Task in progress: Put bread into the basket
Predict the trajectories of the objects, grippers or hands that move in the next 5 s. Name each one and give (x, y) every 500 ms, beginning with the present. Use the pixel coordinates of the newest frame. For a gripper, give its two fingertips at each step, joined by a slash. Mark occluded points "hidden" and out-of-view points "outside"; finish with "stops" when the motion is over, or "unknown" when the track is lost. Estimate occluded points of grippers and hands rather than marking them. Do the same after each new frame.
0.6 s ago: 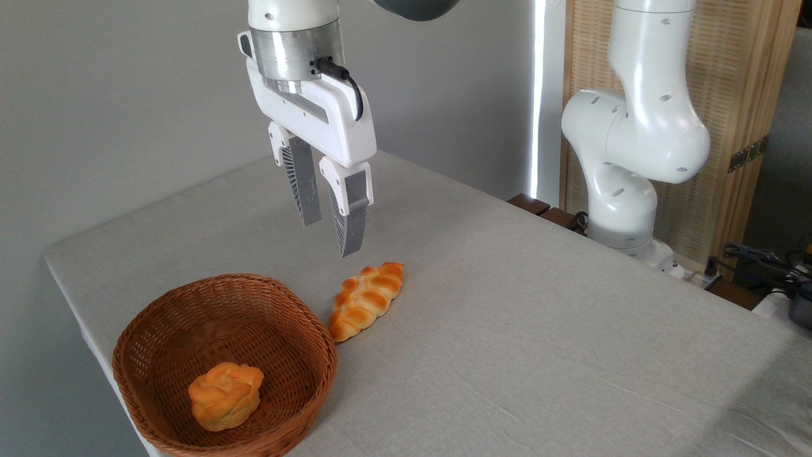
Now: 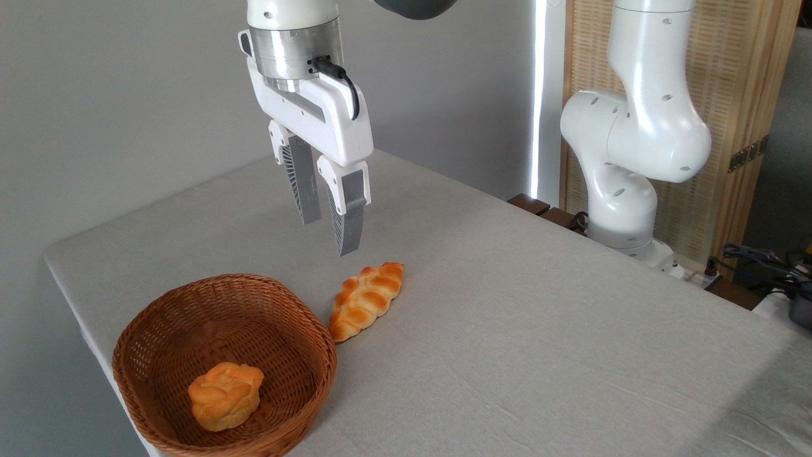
braided bread loaf: (367, 301) (367, 301) (367, 301) (367, 301) (367, 294) (367, 288) (354, 284) (288, 286) (223, 288) (226, 311) (229, 334)
robot gripper: (311, 222)/(349, 254) (319, 243)/(359, 273) (328, 264)/(368, 292) (336, 286)/(378, 311) (340, 281)/(375, 303) (344, 277)/(373, 295) (334, 273)/(358, 289) (268, 274)/(299, 292) (202, 274)/(239, 294) (195, 284)/(242, 307) (189, 294)/(245, 320)

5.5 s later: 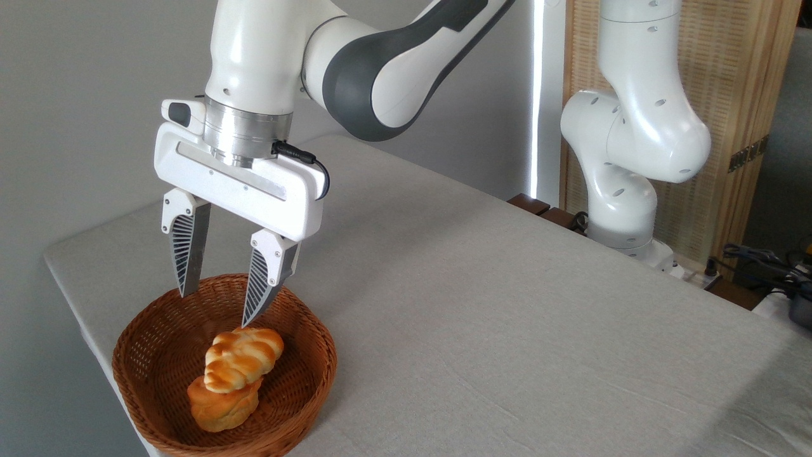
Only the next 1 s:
robot gripper: (185, 298)/(246, 326) (203, 265)/(256, 298) (303, 211)/(337, 240)

